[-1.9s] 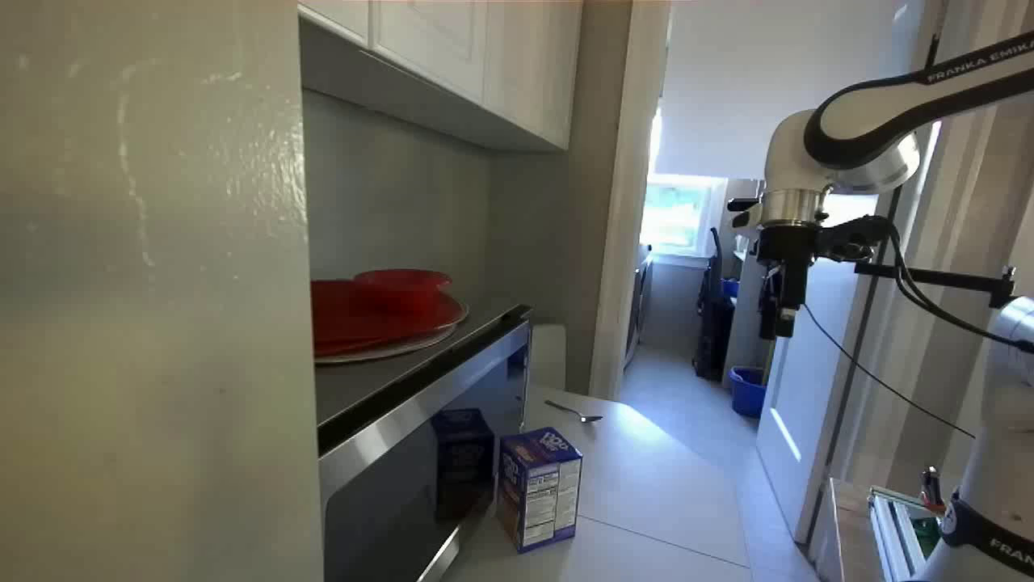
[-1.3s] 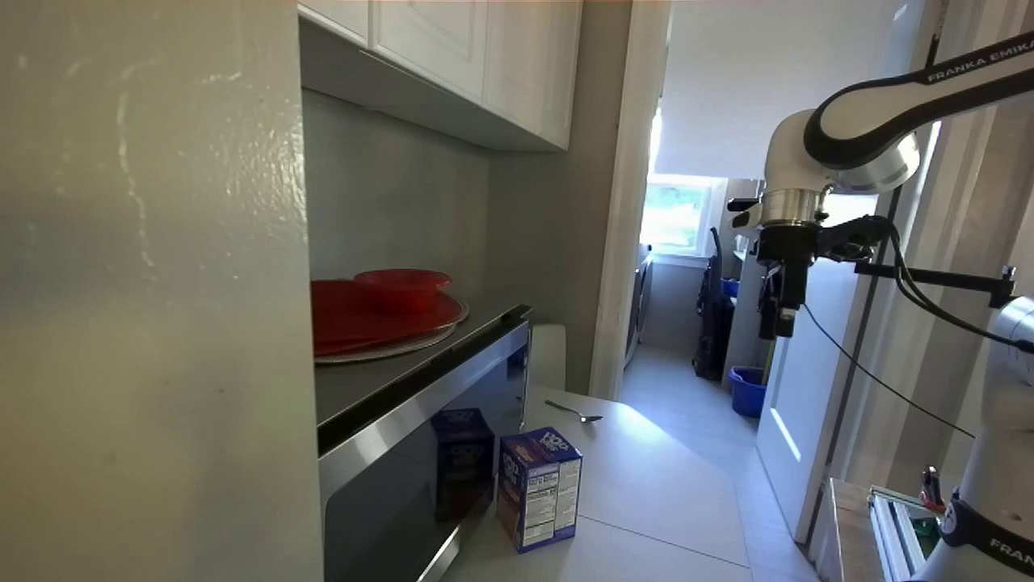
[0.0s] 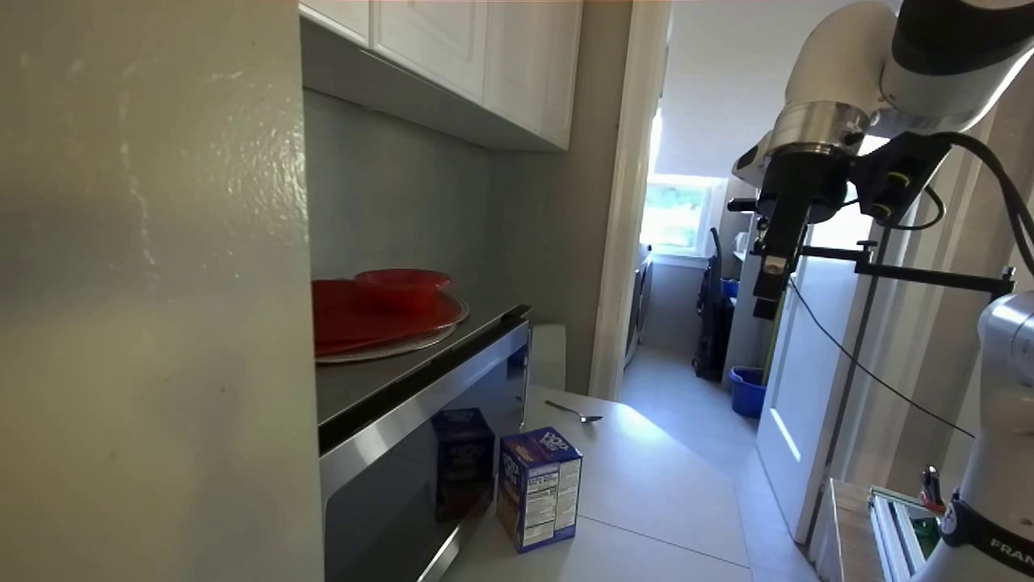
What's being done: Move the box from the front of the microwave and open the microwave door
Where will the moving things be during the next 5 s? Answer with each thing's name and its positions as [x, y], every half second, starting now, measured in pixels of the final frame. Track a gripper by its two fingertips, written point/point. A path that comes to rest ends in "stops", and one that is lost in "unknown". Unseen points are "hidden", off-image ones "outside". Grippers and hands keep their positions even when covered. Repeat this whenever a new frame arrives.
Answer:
gripper: [762, 318]/[762, 300] [749, 320]/[744, 302] [666, 349]/[641, 335] [596, 367]/[558, 360] [564, 416]/[544, 420] [535, 432]/[535, 432] [517, 434]/[517, 434] [517, 435]/[517, 435] [512, 451]/[512, 451] [496, 466]/[496, 466] [500, 472]/[500, 472]

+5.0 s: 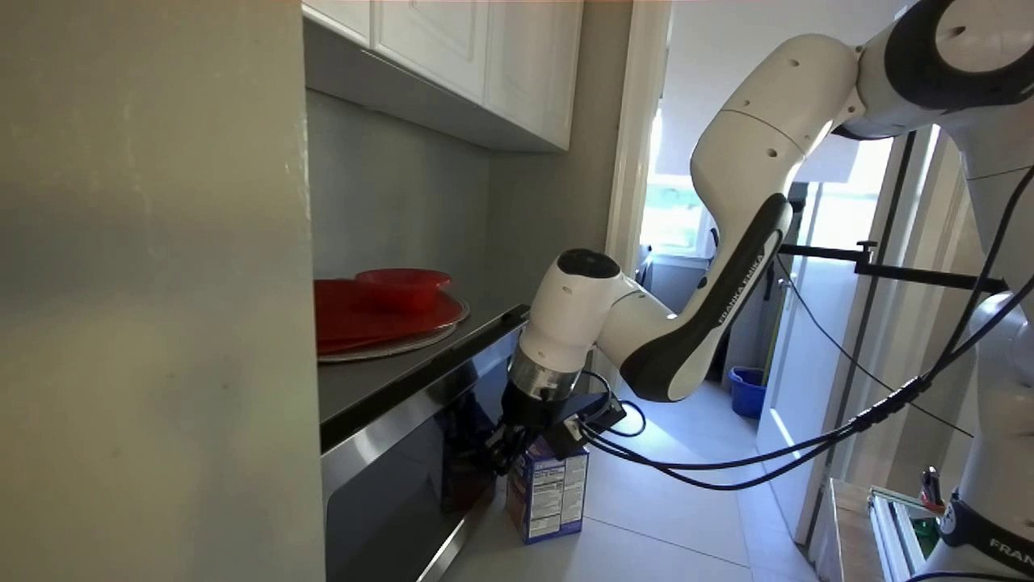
blue Pop-Tarts box: [548, 482] [558, 463] [572, 447] [582, 432] [587, 421] stops
gripper: [500, 472]/[500, 472] [513, 449]/[512, 450] [530, 430]/[529, 431] [543, 412]/[543, 412] [550, 398]/[550, 398] [564, 389]/[564, 389] [582, 346]/[582, 346] [584, 320]/[583, 320] [602, 309]/[602, 309] [618, 285]/[618, 285] [625, 275]/[625, 275]

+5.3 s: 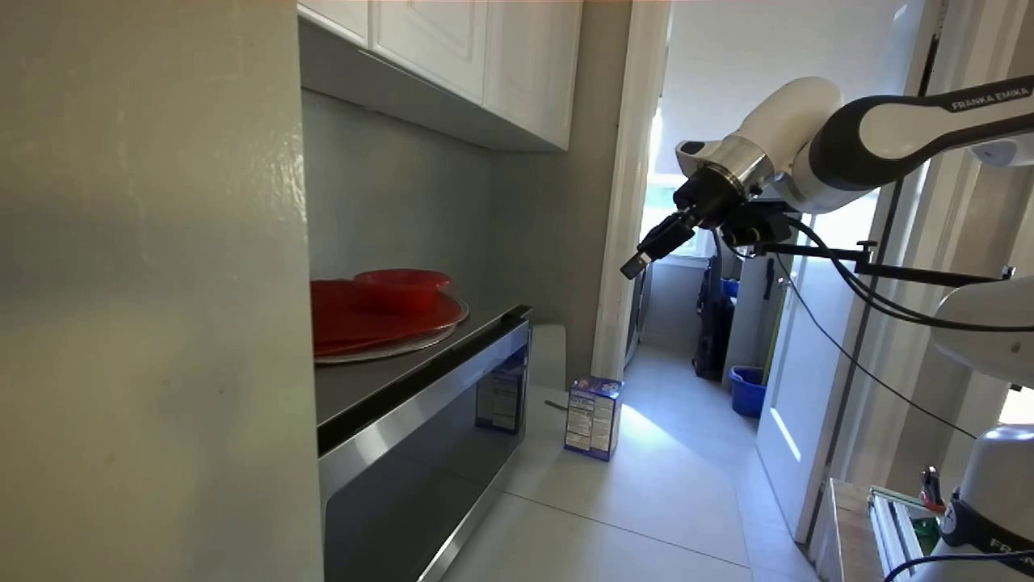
gripper: [625, 275]/[625, 275] [615, 265]/[615, 265] [567, 246]/[567, 246] [530, 264]/[530, 264] [530, 289]/[530, 289] [524, 290]/[524, 290] [509, 287]/[509, 287] [504, 297]/[504, 298] [503, 309]/[502, 309] [503, 315]/[503, 315] [499, 320]/[499, 320]

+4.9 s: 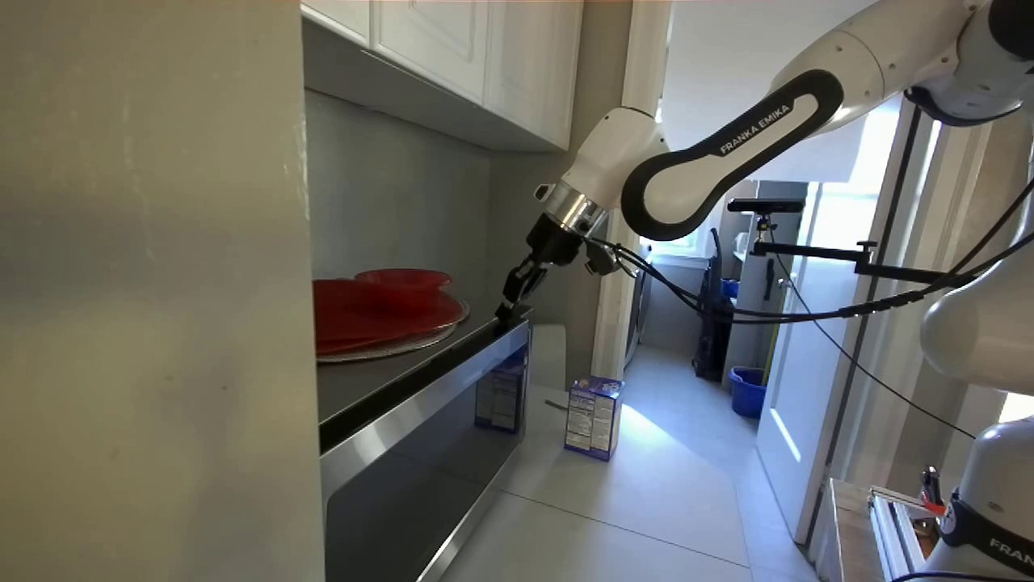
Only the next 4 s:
black and steel microwave door: [425, 464] [425, 464] [430, 466] [446, 473] [482, 490] [526, 521] [575, 555] [588, 572] [578, 578]
gripper: [500, 319]/[500, 319] [497, 321]/[497, 321] [504, 320]/[504, 320] [529, 323]/[529, 323] [612, 362]/[612, 362] [648, 358]/[648, 358] [657, 351]/[657, 351] [630, 327]/[634, 329] [625, 306]/[623, 304]

